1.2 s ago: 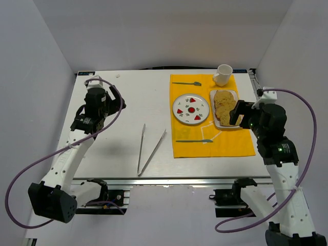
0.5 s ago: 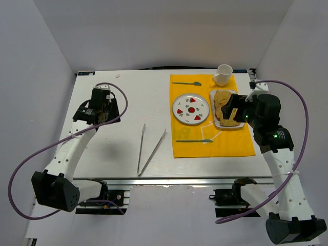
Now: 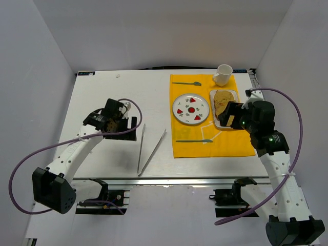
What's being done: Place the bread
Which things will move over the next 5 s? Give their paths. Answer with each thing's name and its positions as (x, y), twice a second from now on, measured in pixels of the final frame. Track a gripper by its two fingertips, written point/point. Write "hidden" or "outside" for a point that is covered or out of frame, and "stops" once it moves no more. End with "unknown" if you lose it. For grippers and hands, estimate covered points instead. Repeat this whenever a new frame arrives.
metal tongs: (149, 149) (149, 149) (149, 149) (149, 149) (151, 147) (163, 135) (175, 124) (190, 115) (207, 112) (209, 116) (209, 116)
robot's left gripper: (119, 138)/(136, 139) (136, 147)/(151, 153) (137, 148)/(153, 153) (138, 154)/(154, 160) (140, 155)/(153, 159) (141, 155)/(146, 156) (158, 121)/(165, 125) (186, 114)/(192, 118) (201, 114)/(207, 118) (204, 120)/(209, 124) (207, 123)/(208, 124)
robot's right gripper: (219, 116)/(236, 117) (218, 117)/(234, 119) (218, 119)/(234, 120) (217, 122)/(233, 123) (216, 123)/(232, 124) (216, 121)/(232, 123) (239, 81)/(258, 88) (270, 69)/(290, 82) (268, 73)/(289, 85) (266, 75)/(287, 87) (263, 77)/(285, 87)

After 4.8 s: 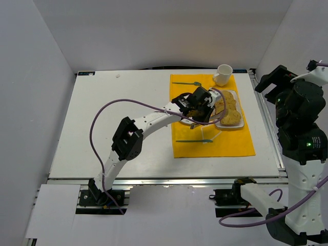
metal tongs: (210, 118) (207, 113) (198, 105) (180, 109) (182, 115) (180, 115) (179, 115) (174, 112) (150, 111) (134, 127) (145, 135)
bread slice: (231, 117) (230, 108) (219, 96) (194, 100) (197, 108) (196, 110) stops
robot's left gripper: (205, 122)/(207, 123) (205, 122)/(207, 123) (189, 111)/(191, 112) (178, 115)/(180, 115) (180, 121)/(182, 121) (176, 123)/(183, 123) (171, 122)/(179, 122) (167, 117)/(176, 117) (146, 118)/(156, 117) (133, 135)/(142, 134) (142, 142)/(151, 142)
robot's right gripper: (265, 76)/(286, 87) (262, 78)/(283, 88) (257, 80)/(277, 90) (249, 83)/(268, 92) (249, 85)/(268, 93) (248, 85)/(267, 94) (247, 85)/(265, 94) (246, 86)/(265, 94) (241, 88)/(259, 96) (234, 89)/(252, 96) (233, 90)/(250, 97)

